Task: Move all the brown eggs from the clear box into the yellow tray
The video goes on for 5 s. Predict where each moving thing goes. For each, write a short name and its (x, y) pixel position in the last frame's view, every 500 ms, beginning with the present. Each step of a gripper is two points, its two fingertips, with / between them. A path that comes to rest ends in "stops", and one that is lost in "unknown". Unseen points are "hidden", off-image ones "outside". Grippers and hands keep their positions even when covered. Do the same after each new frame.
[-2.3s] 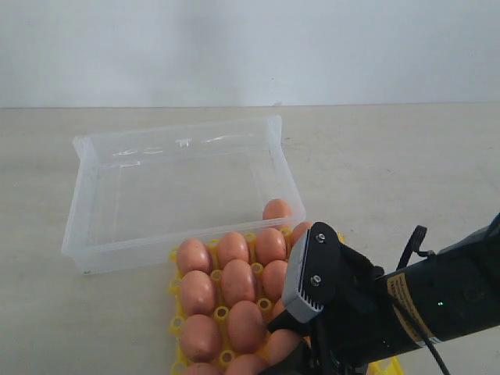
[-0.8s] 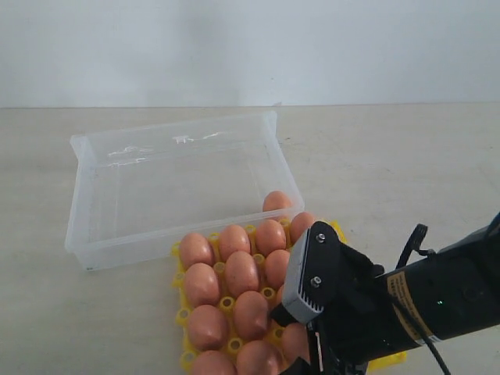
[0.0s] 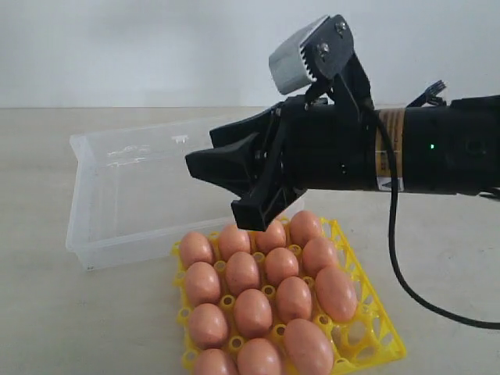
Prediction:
brown egg: (308, 348) (310, 346) (310, 346) (310, 346) (310, 346) (310, 345) (309, 343) (314, 339) (318, 335) stops
robot's right gripper: (188, 165)/(210, 141) (221, 169)/(221, 169) (284, 198)/(284, 198) (400, 320)/(400, 320) outside (311, 373)/(311, 373) outside (323, 367)/(323, 367) (267, 207)/(267, 207) (232, 172)/(232, 172) (228, 176)/(261, 162)

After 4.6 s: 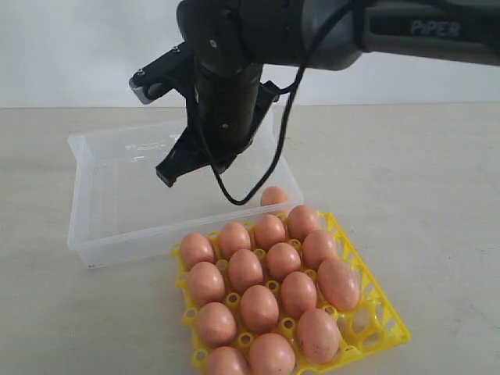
brown egg: (274, 201) (274, 201) (274, 201) (274, 201) (274, 201) (274, 202) (258, 179) (230, 141) hidden hidden hidden
robot's right gripper: (219, 165)/(219, 165) (239, 174)/(273, 163) (229, 183)/(262, 178) (247, 185)/(279, 178) (254, 204)/(286, 196) (260, 211)/(287, 203) (249, 201)/(275, 193) (217, 141)/(246, 132) (304, 151)/(342, 144) (415, 216)/(447, 184) (489, 181)/outside

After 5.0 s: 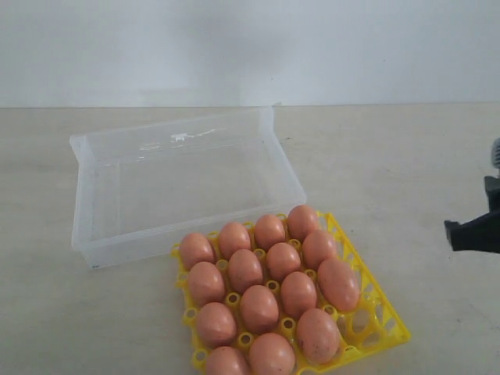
brown egg: hidden hidden (319, 104) hidden (395, 121) (350, 201) (343, 291) (359, 306) (361, 293) (364, 289) (367, 288)
robot's right gripper: (489, 181)/outside outside (293, 125)/(312, 78) (450, 53)/(462, 5) (443, 113)/(473, 95) (299, 220)/(310, 192) (328, 345)/(337, 310) (346, 333)/(360, 302) (340, 311)/(357, 286) (345, 305)/(363, 282) (347, 305)/(365, 281)

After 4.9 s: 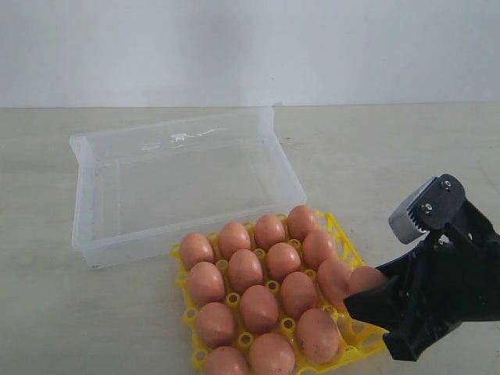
brown egg: (369, 287) (362, 294) (354, 291) (355, 302) (357, 314) (360, 323) stops
robot's right gripper: (349, 304)/(367, 280) (343, 310)/(360, 286) (334, 307)/(351, 286) (335, 315)/(353, 293) (328, 321)/(355, 288) (328, 317)/(357, 285) (353, 135)/(356, 134) (481, 41)/(482, 41) outside outside outside

